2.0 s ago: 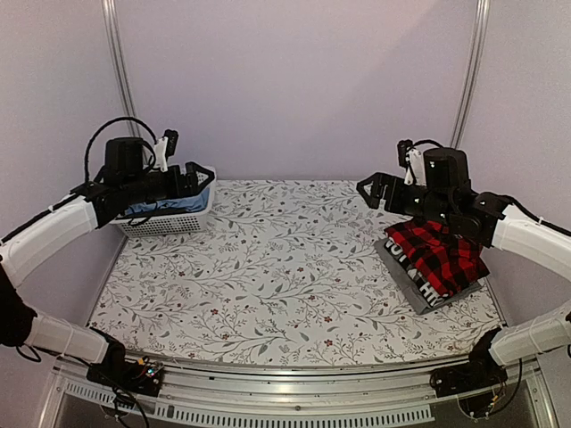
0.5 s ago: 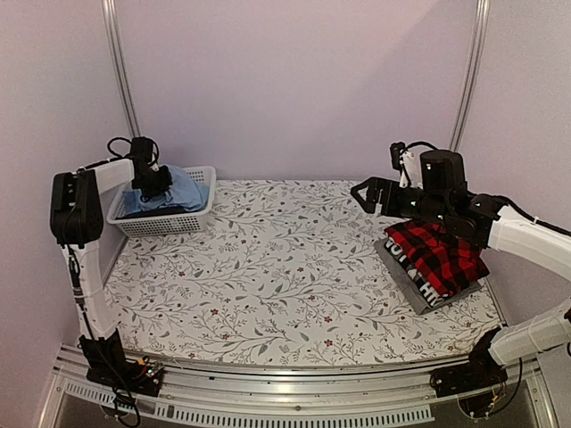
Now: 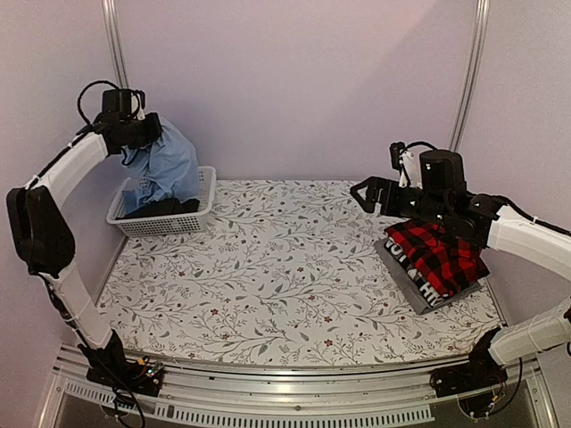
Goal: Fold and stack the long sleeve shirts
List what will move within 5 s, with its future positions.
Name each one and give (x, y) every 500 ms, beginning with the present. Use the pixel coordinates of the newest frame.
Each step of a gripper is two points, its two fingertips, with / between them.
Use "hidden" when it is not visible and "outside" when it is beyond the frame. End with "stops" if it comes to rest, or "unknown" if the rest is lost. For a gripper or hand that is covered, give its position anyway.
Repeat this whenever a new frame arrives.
light blue long sleeve shirt: (162, 167) (211, 143) (258, 199) (263, 244) (264, 259) (263, 257) (260, 247) (246, 219) (249, 206) (259, 225) (263, 217)
robot's left gripper: (162, 130)/(162, 130) (198, 78)/(198, 78) (253, 142)/(253, 142) (253, 236)/(269, 237) (183, 231)/(200, 223) (193, 218)/(200, 214) (212, 168)/(212, 168) (207, 117)/(207, 117) (200, 78)/(200, 78) (241, 94)/(241, 94) (246, 82)/(246, 82)
robot's right gripper: (351, 190)/(380, 195) (350, 190)/(378, 195) (351, 191)/(380, 195) (337, 214)/(367, 213) (324, 227)/(355, 223) (320, 228)/(351, 222) (274, 262)/(306, 249) (302, 258)/(302, 258) (318, 234)/(318, 234) (298, 227)/(318, 221) (264, 246)/(296, 234)

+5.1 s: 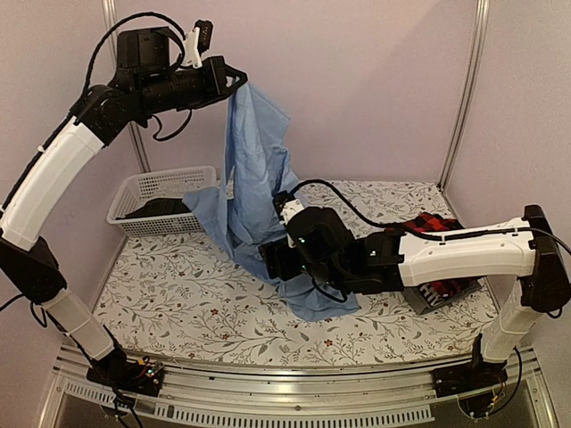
light blue long sleeve shirt: (263, 215) (265, 201) (264, 195) (256, 183) (242, 165) (250, 169) (274, 179) (278, 197) (271, 222) (263, 229) (261, 228)
robot's left gripper: (245, 78)/(245, 78) (248, 72)/(248, 72) (246, 63)/(246, 63) (235, 26)/(235, 26) (235, 15)/(235, 15) (235, 19)/(235, 19) (272, 36)/(272, 36) (273, 50)/(273, 50) (273, 143)/(273, 143) (260, 172)/(260, 172) (256, 169)/(256, 169)
robot's right gripper: (260, 249)/(292, 237) (260, 245)/(295, 236) (276, 213)/(276, 213) (292, 159)/(292, 159) (252, 222)/(287, 211) (296, 237)/(296, 237) (354, 186)/(354, 186) (326, 188)/(351, 191) (305, 214)/(334, 214) (266, 234)/(299, 231) (275, 245)/(298, 242)

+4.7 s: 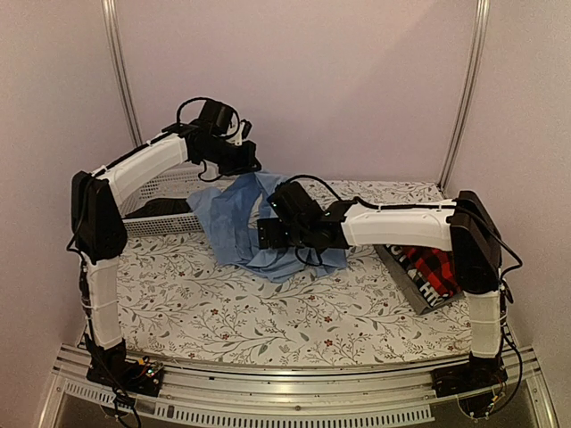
light blue long sleeve shirt: (261, 230) (261, 227) (277, 179) (268, 150) (271, 193) (285, 276) (288, 289) stops
folded shirt stack with red plaid top: (433, 261) (433, 261) (433, 261) (433, 261) (433, 261) (433, 261) (433, 261) (433, 261) (433, 261) (436, 261) (445, 260)
robot's left gripper: (259, 168)/(259, 168) (253, 165)/(253, 165) (208, 96)/(208, 96) (131, 16)/(131, 16) (135, 10)/(135, 10) (191, 204)/(191, 204) (187, 202)/(200, 197) (200, 191)/(214, 185) (243, 256)/(252, 253) (233, 288)/(243, 285) (228, 291)/(238, 288)
robot's right gripper: (260, 233)/(293, 230) (290, 241)/(295, 240) (327, 156)/(328, 156) (390, 41)/(390, 41) (395, 12)/(395, 12) (333, 188)/(333, 188) (323, 193)/(342, 193) (321, 215)/(343, 213) (348, 243)/(370, 246) (364, 248)/(387, 257) (378, 241)/(401, 253)

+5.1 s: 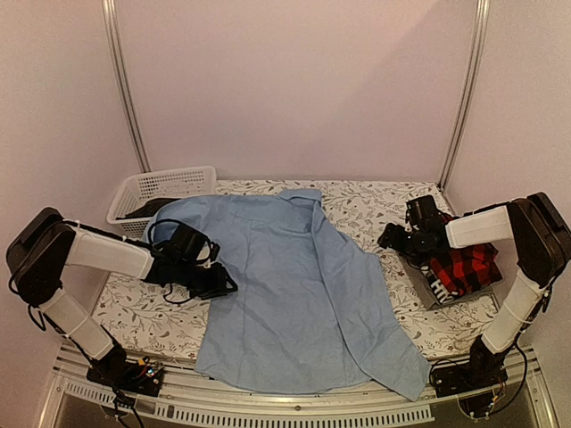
robot's left gripper: (227, 292)/(237, 289) (228, 287)/(237, 284) (232, 276)/(242, 273) (233, 279)/(243, 276) (232, 282)/(242, 279) (230, 287)/(240, 284) (230, 285)/(240, 282) (235, 269)/(245, 266) stops
robot's right gripper: (379, 241)/(402, 252) (353, 235)/(380, 240) (324, 246)/(352, 243) (313, 258)/(337, 253) (335, 250)/(335, 250) (358, 208)/(358, 208) (345, 218)/(367, 215) (332, 257)/(364, 250) (354, 306)/(384, 298) (367, 344)/(394, 334) (386, 337)/(386, 337)

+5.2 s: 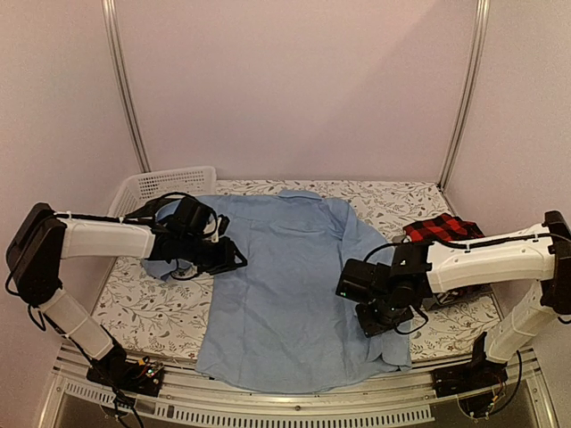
robot's left gripper: (238, 266)/(247, 263) (237, 260)/(245, 257) (239, 268)/(250, 265) (258, 285)/(271, 282) (286, 285)/(296, 281) (296, 281)/(297, 281) (298, 281)/(298, 281) (295, 276)/(295, 276) (272, 261)/(281, 254) (259, 268)/(273, 251) (261, 269)/(276, 249)
robot's right gripper: (375, 324)/(375, 324) (324, 273)/(324, 273) (294, 254)/(307, 256) (305, 251)/(325, 252) (321, 290)/(344, 288) (313, 277)/(336, 279) (320, 281)/(333, 282) (317, 266)/(317, 266) (307, 251)/(307, 251) (309, 240)/(309, 240) (310, 229)/(310, 229)

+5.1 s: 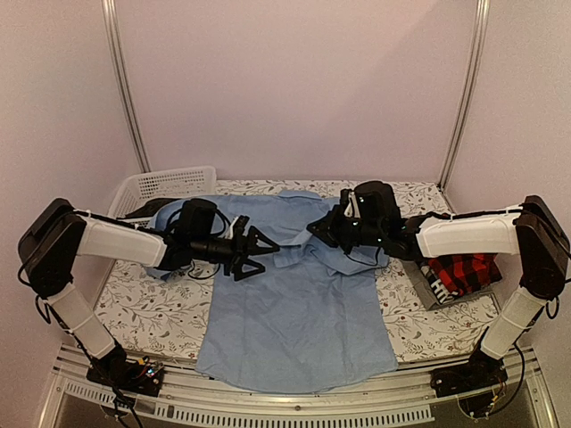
robot's left gripper: (265, 269)/(279, 249) (274, 268)/(287, 248) (283, 263)/(295, 244) (289, 255)/(293, 248) (288, 250)/(288, 250) (250, 221)/(250, 221) (220, 184)/(220, 184) (205, 223)/(205, 223) (201, 231)/(201, 231) (201, 229)/(201, 229) (195, 196)/(195, 196)
robot's right gripper: (309, 228)/(309, 228) (310, 231)/(310, 231) (310, 237)/(310, 237) (312, 244)/(312, 244) (313, 243)/(323, 253) (345, 234)/(364, 244) (357, 226)/(376, 234) (339, 210)/(358, 215) (318, 196)/(338, 195) (322, 206)/(326, 205) (349, 197)/(349, 197)

